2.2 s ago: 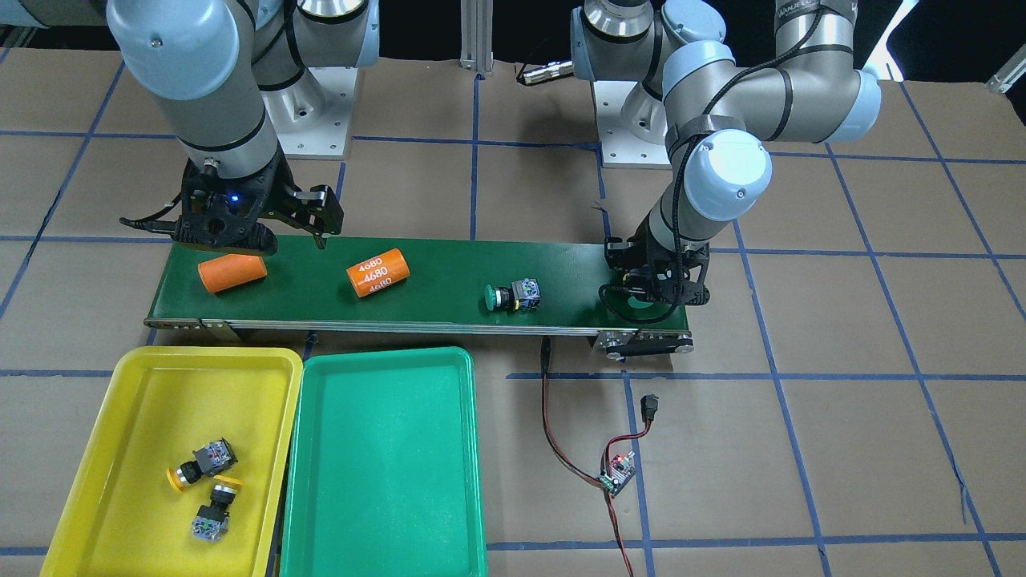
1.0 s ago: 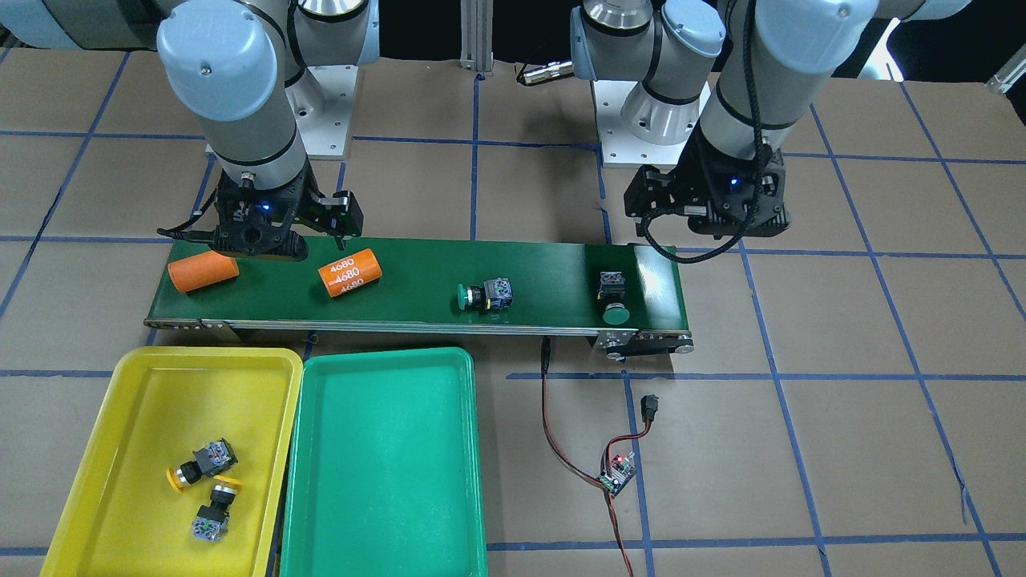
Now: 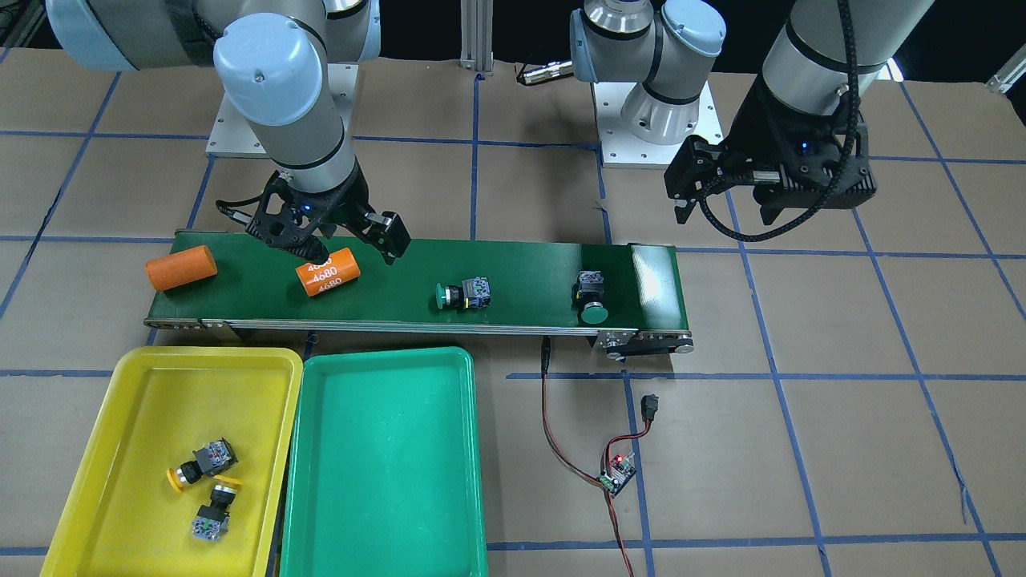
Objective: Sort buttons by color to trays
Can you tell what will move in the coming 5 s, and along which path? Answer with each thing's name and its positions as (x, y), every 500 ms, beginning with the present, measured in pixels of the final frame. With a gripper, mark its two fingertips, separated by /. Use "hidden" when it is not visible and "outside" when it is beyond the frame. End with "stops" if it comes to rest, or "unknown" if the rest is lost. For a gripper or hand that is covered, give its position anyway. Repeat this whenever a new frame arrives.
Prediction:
plain orange cylinder: (181, 268) (159, 275) (134, 285) (115, 302) (101, 324) (91, 340) stops
orange cylinder with white lettering: (327, 272) (315, 272) (304, 272) (292, 272) (280, 271) (268, 272) (259, 274) (248, 274) (236, 274) (224, 274) (211, 274)
green push button: (463, 295) (451, 294) (439, 294) (427, 294) (415, 294) (405, 295) (395, 295) (384, 295) (375, 298) (374, 308) (373, 319)
green push button: (592, 297) (580, 297) (568, 297) (557, 297) (545, 297) (534, 297) (524, 297) (512, 296) (502, 295) (490, 295) (477, 295)
robot's right gripper: (390, 258)/(334, 234) (394, 263)/(349, 228) (411, 277)/(375, 235) (439, 300)/(411, 254) (433, 327)/(412, 279) (427, 331)/(408, 282) (414, 330)/(395, 280) (410, 324)/(391, 274) (405, 311)/(392, 278) (401, 311)/(390, 287) (406, 321)/(388, 299)

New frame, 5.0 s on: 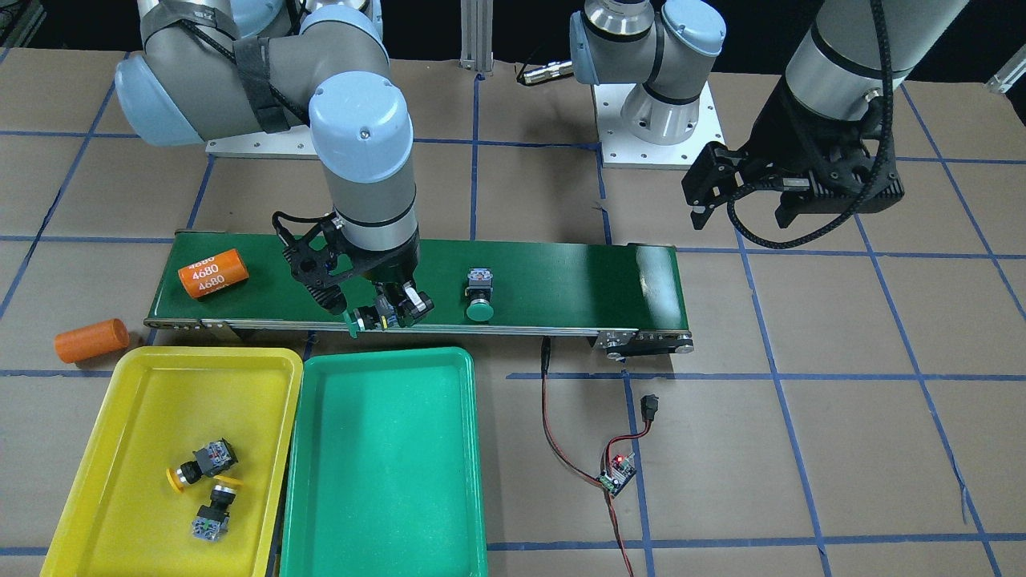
orange cylinder with white lettering: (212, 274) (199, 273) (187, 272) (175, 271) (160, 273) (132, 288) (104, 303) (87, 313) stops
green push button: (372, 317) (387, 352) (402, 387) (414, 414) (414, 414) (414, 414) (414, 414) (414, 414) (414, 414) (411, 422) (394, 478)
green push button: (478, 295) (466, 295) (453, 295) (441, 295) (428, 295) (419, 296) (410, 296) (403, 308) (401, 340) (401, 368) (415, 375)
robot's right gripper: (406, 321)/(388, 298) (404, 359)/(384, 338) (411, 361)/(369, 320) (436, 306)/(380, 281) (440, 291)/(382, 275) (438, 291)/(384, 275) (420, 285)/(395, 277) (426, 294)/(401, 287) (438, 343)/(410, 339) (426, 366)/(394, 362) (444, 359)/(375, 352)

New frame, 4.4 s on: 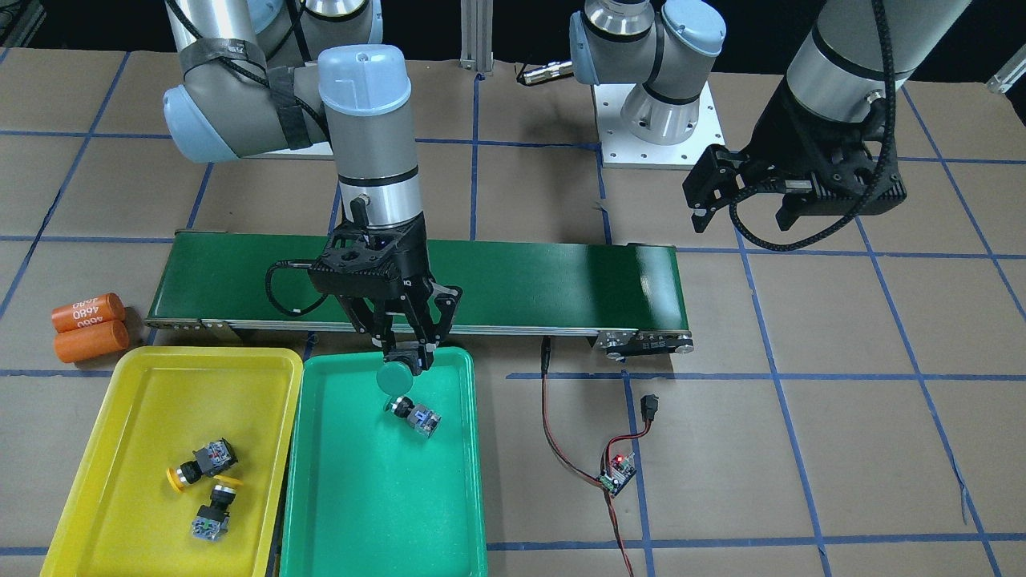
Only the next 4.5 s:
green push button: (414, 414) (396, 469) (379, 525) (375, 537) stops
green push button: (399, 367) (413, 374) (427, 380) stops
robot's right gripper: (427, 364)/(396, 361) (444, 359)/(376, 352) (436, 349)/(367, 340) (408, 299)/(338, 286) (360, 274)/(289, 265) (332, 251)/(259, 240) (314, 231)/(239, 225) (300, 220)/(225, 212) (299, 215)/(224, 206) (303, 188)/(229, 179)

